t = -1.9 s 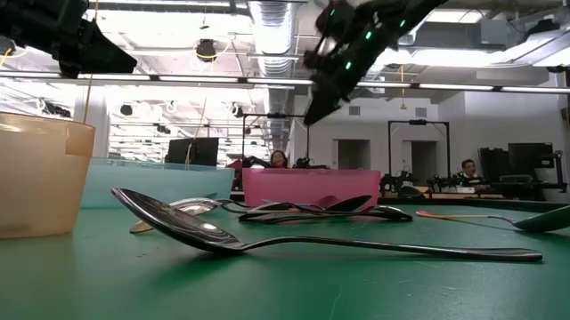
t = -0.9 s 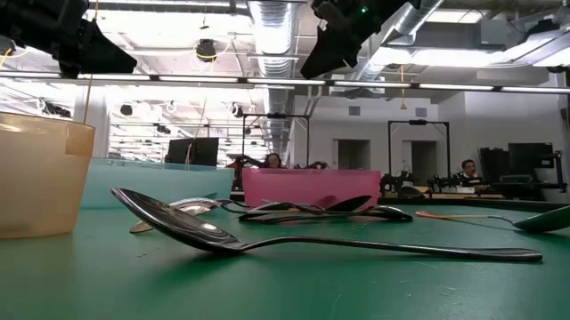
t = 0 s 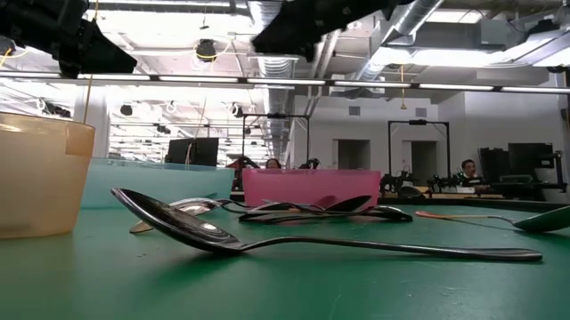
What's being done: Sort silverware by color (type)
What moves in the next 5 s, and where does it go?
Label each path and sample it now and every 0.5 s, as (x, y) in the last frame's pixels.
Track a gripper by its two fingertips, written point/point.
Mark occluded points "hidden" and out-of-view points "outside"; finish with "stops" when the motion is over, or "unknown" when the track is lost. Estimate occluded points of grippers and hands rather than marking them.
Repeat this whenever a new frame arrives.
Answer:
robot's left gripper: (134, 71)/(137, 65) (133, 73)/(136, 67) (133, 73)/(136, 67) (133, 73)/(136, 67) (133, 73)/(136, 67) (133, 73)/(136, 67) (133, 73)/(136, 67) (133, 73)/(136, 67) (133, 73)/(136, 68) (141, 49)/(142, 37) outside
robot's right gripper: (248, 44)/(252, 52) (218, 12)/(222, 21) outside outside/(240, 10) (282, 5)/(281, 27) (380, 23)/(372, 49) (396, 17)/(389, 46) (367, 50)/(365, 70) (333, 53)/(335, 71) (324, 44)/(327, 63) (323, 45)/(326, 64)

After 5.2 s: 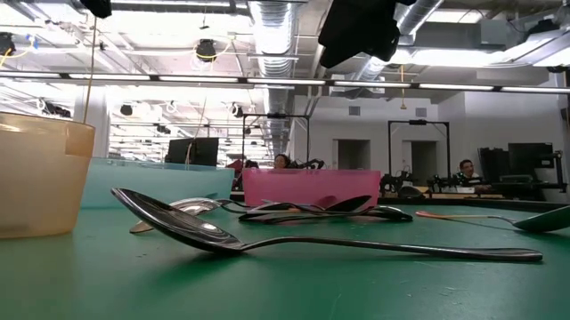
robot's left gripper: outside outside outside (142, 3)/outside outside (136, 2)/outside (137, 11)/outside (137, 13)/outside stops
robot's right gripper: (323, 45)/(325, 64) (339, 59)/(340, 75) (335, 70)/(331, 81) (299, 91)/(304, 102) (349, 124)/(363, 130) (324, 137)/(341, 142) (302, 190)/(319, 188) (304, 203)/(321, 201) (290, 142)/(305, 148) (389, 76)/(360, 115) (459, 118)/(403, 157)

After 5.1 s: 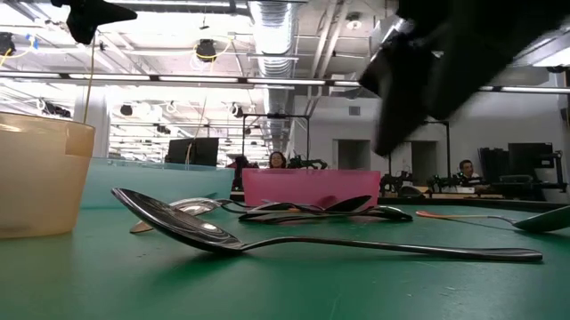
dark metal spoon: (298, 239) (298, 239) (298, 239) (298, 239) (298, 239) (298, 239) (298, 239) (298, 239) (291, 234) (289, 224) (293, 203)
robot's left gripper: (137, 17)/outside (137, 17)/outside (137, 18)/outside (136, 23)/(132, 0) (136, 24)/(133, 2) (136, 24)/(133, 2) (134, 28)/(132, 7) (134, 29)/(132, 8) (134, 29)/(132, 8) stops
robot's right gripper: (442, 121)/(389, 155) (372, 125)/(338, 142) (358, 190)/(326, 188) (381, 230)/(352, 224) (364, 228)/(362, 227) (324, 161)/(311, 169) (331, 195)/(313, 197) (337, 257)/(317, 247) (335, 253)/(331, 251) (337, 251)/(336, 251) (319, 204)/(319, 204)

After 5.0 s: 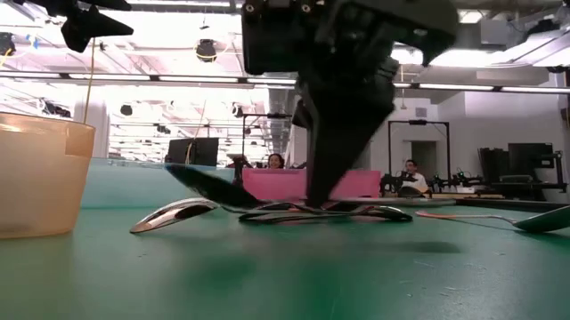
dark metal spoon: (293, 203) (282, 114) (290, 88) (298, 105) (301, 121) (299, 136) (297, 151) (294, 164) (292, 172) hidden hidden
robot's right gripper: (319, 204)/(319, 204) (301, 118)/(301, 118) (297, 91)/(297, 91) (304, 110)/(304, 110) (304, 117)/(304, 117) (306, 139)/(306, 139) (304, 150)/(304, 150) (301, 164)/(301, 164) (302, 175)/(303, 175) (303, 179)/(304, 179) (304, 184)/(305, 184)

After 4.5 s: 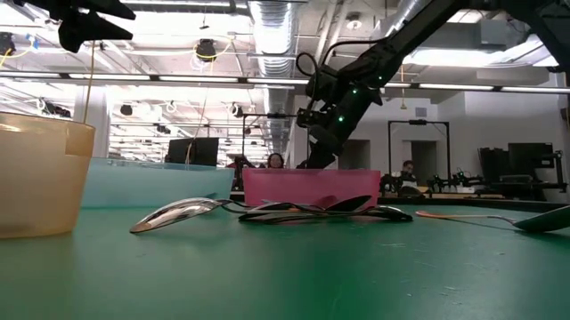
robot's right gripper: (303, 179)/(304, 179) (304, 184)/(305, 184) (299, 142)/(300, 143) (343, 91)/(342, 93) (377, 21)/(376, 25) (392, 22)/(390, 28) (364, 49)/(362, 55) (319, 7)/(316, 15) (310, 28)/(308, 36) (310, 24)/(308, 32) (307, 31)/(305, 38)

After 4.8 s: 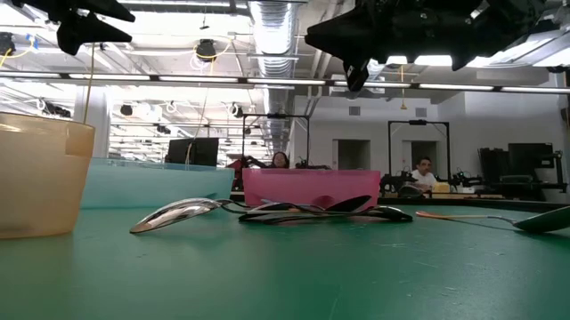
robot's left gripper: (132, 40)/(135, 23) (130, 45)/(134, 28) (130, 44)/(133, 28) (131, 43)/(134, 25) (131, 42)/(135, 25) (134, 35)/(136, 16) (135, 33)/(137, 14) (136, 29)/(138, 11) (136, 27)/(138, 10) stops
robot's right gripper: (307, 31)/(305, 38) (306, 31)/(304, 38) (305, 28)/(303, 43) (295, 2)/(293, 22) outside outside outside outside outside outside/(335, 12) (330, 37)/(331, 49)

